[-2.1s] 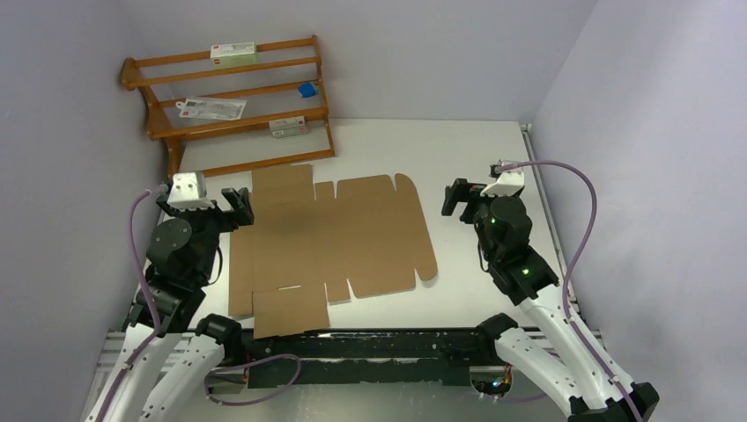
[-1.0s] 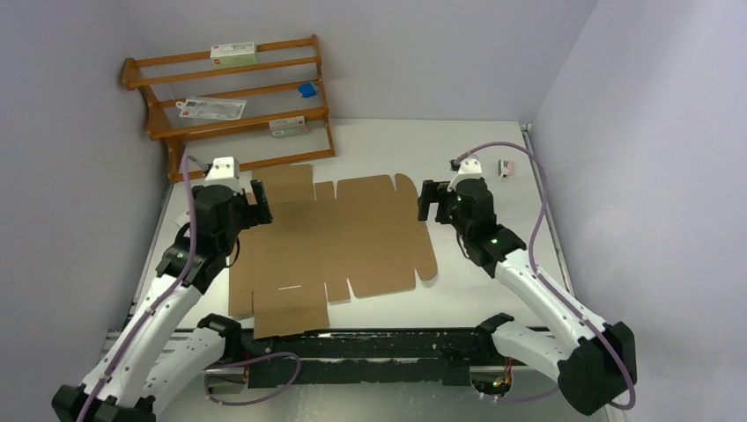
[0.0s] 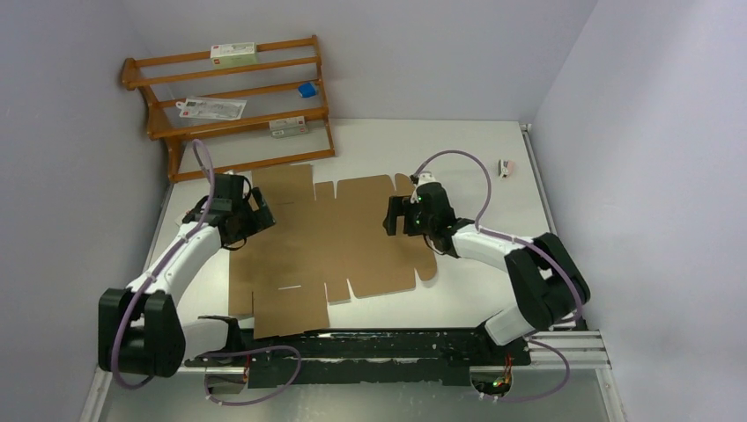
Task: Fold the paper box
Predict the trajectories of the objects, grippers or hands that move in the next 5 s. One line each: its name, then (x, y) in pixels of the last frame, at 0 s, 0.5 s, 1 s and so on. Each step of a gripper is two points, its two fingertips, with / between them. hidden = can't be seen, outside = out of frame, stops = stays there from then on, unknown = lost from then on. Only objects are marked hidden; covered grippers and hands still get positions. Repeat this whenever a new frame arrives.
brown cardboard box blank: (328, 245) (335, 245) (345, 244) (348, 244) (348, 244) (348, 245) (352, 251) (354, 256) stops
robot's left gripper: (240, 237)/(270, 222) (250, 247)/(279, 232) (272, 249)/(301, 236) (257, 246)/(286, 231) (245, 271)/(273, 252) (249, 272)/(278, 255) (251, 264)/(280, 249) (263, 237)/(292, 224) (247, 237)/(277, 223) (249, 255)/(279, 240) (252, 252)/(282, 238)
robot's right gripper: (385, 223)/(413, 220) (391, 223)/(419, 225) (411, 233)/(440, 237) (400, 191)/(429, 190) (385, 176)/(407, 168) (388, 186)/(408, 177) (400, 196)/(417, 192) (404, 220)/(419, 219) (396, 205)/(410, 205) (380, 185)/(391, 184) (378, 190)/(379, 190)

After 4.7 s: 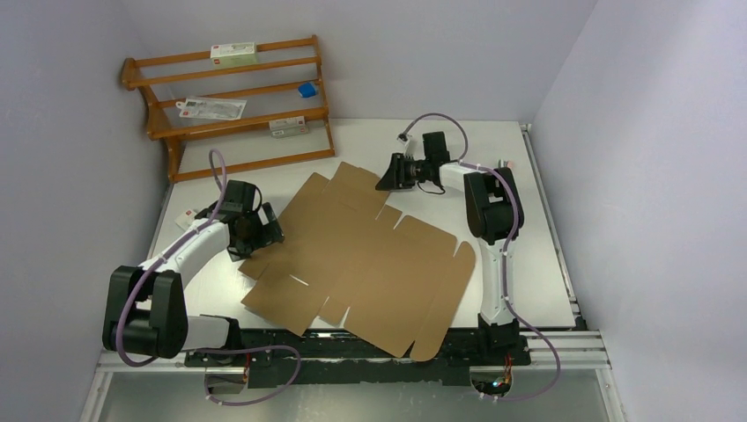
brown cardboard box blank: (356, 261) (361, 253) (366, 249) (368, 253) (366, 266) (368, 269) (368, 269) (368, 269) (368, 269) (371, 271) (373, 274)
robot's left gripper: (251, 255)/(280, 241) (248, 236)/(279, 223) (235, 209)/(268, 196) (241, 209)/(274, 198) (263, 218)/(291, 208) (268, 196)/(294, 187) (282, 193)/(306, 183) (297, 186)/(317, 179) (303, 188)/(315, 184) (311, 186)/(314, 185) (315, 188)/(315, 188)
robot's right gripper: (376, 187)/(381, 187) (386, 181)/(387, 181) (416, 159)/(417, 160) (437, 194)/(438, 194) (443, 217)/(455, 226) (438, 195)/(456, 202) (416, 195)/(432, 199) (411, 177)/(425, 182) (410, 171)/(425, 176) (413, 176)/(429, 181) (418, 178)/(436, 185)

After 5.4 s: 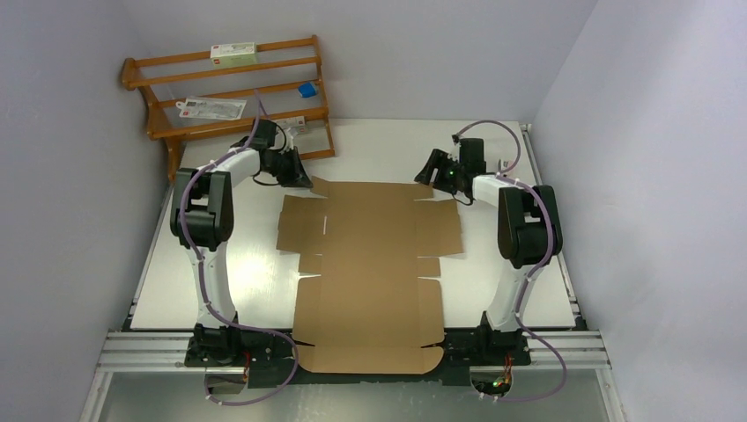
robot's left gripper: (314, 186)/(314, 186) (316, 185)/(316, 185) (318, 182)/(319, 182) (324, 181)/(326, 181) (332, 181)/(336, 181) (317, 174)/(337, 176) (283, 206)/(308, 204) (281, 249)/(303, 245) (290, 262)/(308, 258) (299, 264)/(307, 263) (302, 260)/(304, 259)
robot's right gripper: (415, 179)/(432, 185) (408, 173)/(423, 178) (394, 178)/(411, 181) (392, 175)/(410, 178) (390, 173)/(409, 177) (395, 171)/(416, 174) (415, 192)/(439, 194) (423, 237)/(447, 242) (423, 257)/(445, 264) (422, 256)/(438, 262) (425, 252)/(438, 257)

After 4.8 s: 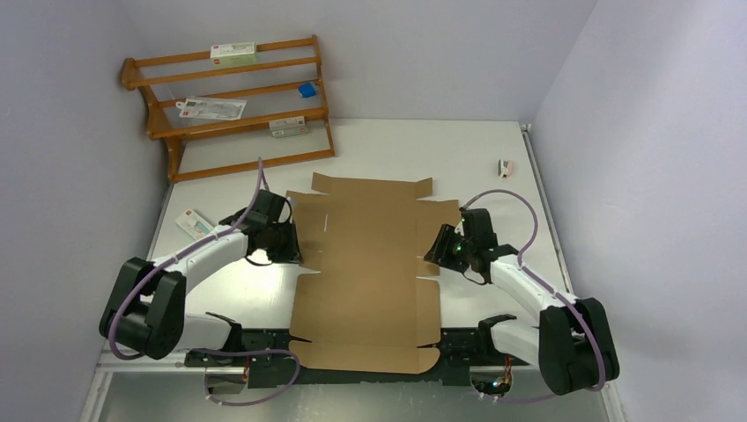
robot's left gripper: (300, 261)/(303, 260) (308, 255)/(310, 255) (318, 253)/(323, 253) (319, 254)/(328, 254) (285, 210)/(307, 209) (274, 202)/(293, 196) (286, 206)/(297, 203) (295, 202)/(296, 202) (300, 193)/(301, 193) (305, 192)/(305, 192) (306, 190)/(307, 190)
robot's right gripper: (425, 257)/(438, 262) (419, 247)/(432, 250) (407, 248)/(422, 251) (404, 244)/(423, 247) (411, 223)/(436, 222) (398, 216)/(422, 211) (387, 211)/(409, 206) (376, 189)/(397, 182) (377, 176)/(393, 164) (383, 171)/(394, 155) (384, 183)/(388, 175)

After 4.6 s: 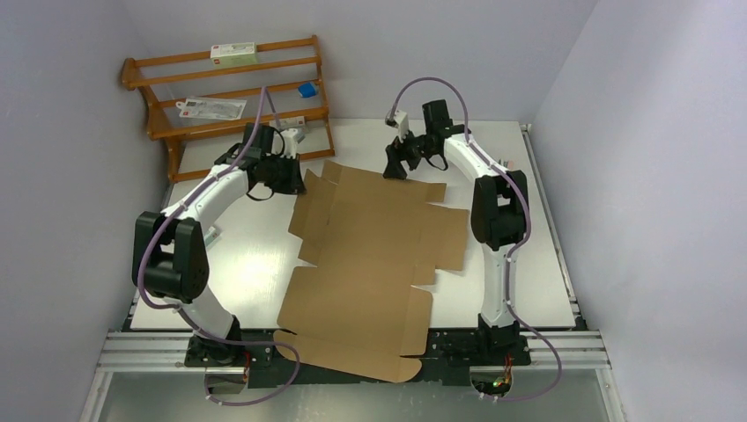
brown cardboard box blank: (365, 270) (363, 270) (361, 270) (361, 265) (369, 259) (368, 266) (368, 268) (371, 264) (374, 258) (377, 253) (377, 251)
robot's left gripper: (306, 191)/(306, 191) (307, 191)/(307, 191) (305, 187)/(306, 187) (303, 176)/(303, 177) (312, 186)/(312, 186) (311, 197)/(312, 197) (306, 210)/(307, 210) (309, 212)/(310, 212) (311, 207)/(312, 207) (328, 221)/(329, 221) (325, 229)/(336, 232)
robot's right gripper: (383, 176)/(392, 161) (385, 185)/(387, 180) (387, 181)/(387, 179) (387, 168)/(387, 167) (386, 172)/(386, 172) (383, 180)/(383, 180) (377, 194)/(377, 193) (372, 194)/(372, 194) (370, 189)/(370, 189) (378, 199)/(378, 199) (377, 202)/(377, 201)

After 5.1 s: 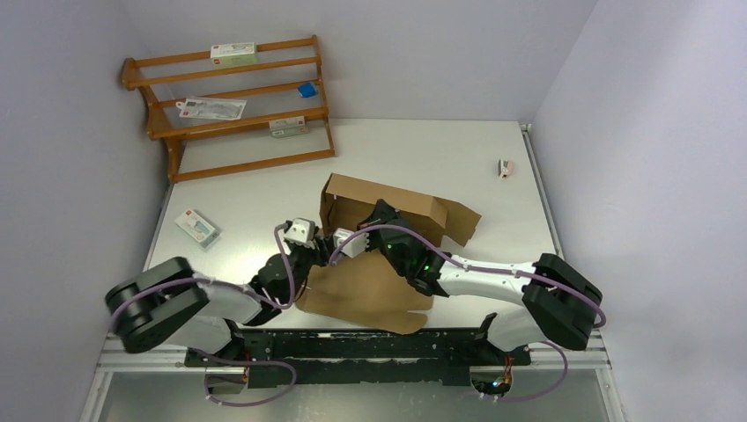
brown cardboard box blank: (377, 251) (375, 251) (375, 251) (372, 249) (368, 248) (366, 241) (365, 238) (366, 237) (366, 239) (366, 246) (363, 254)
robot's left gripper: (320, 225)/(336, 230) (288, 196)/(310, 201) (293, 198)/(313, 203) (315, 206)/(330, 214) (325, 201)/(335, 207) (329, 193)/(340, 200) (334, 179)/(344, 186) (335, 177)/(342, 180) (330, 177)/(335, 178) (319, 187)/(323, 187) (310, 197)/(320, 195)
robot's right gripper: (377, 201)/(377, 201) (377, 201)/(377, 201) (376, 201)/(376, 200) (374, 201)/(374, 201) (370, 203)/(370, 203) (368, 203)/(368, 203) (365, 201)/(365, 201) (365, 201)/(365, 200) (365, 198)/(365, 198) (362, 200)/(362, 200) (359, 204)/(359, 203)

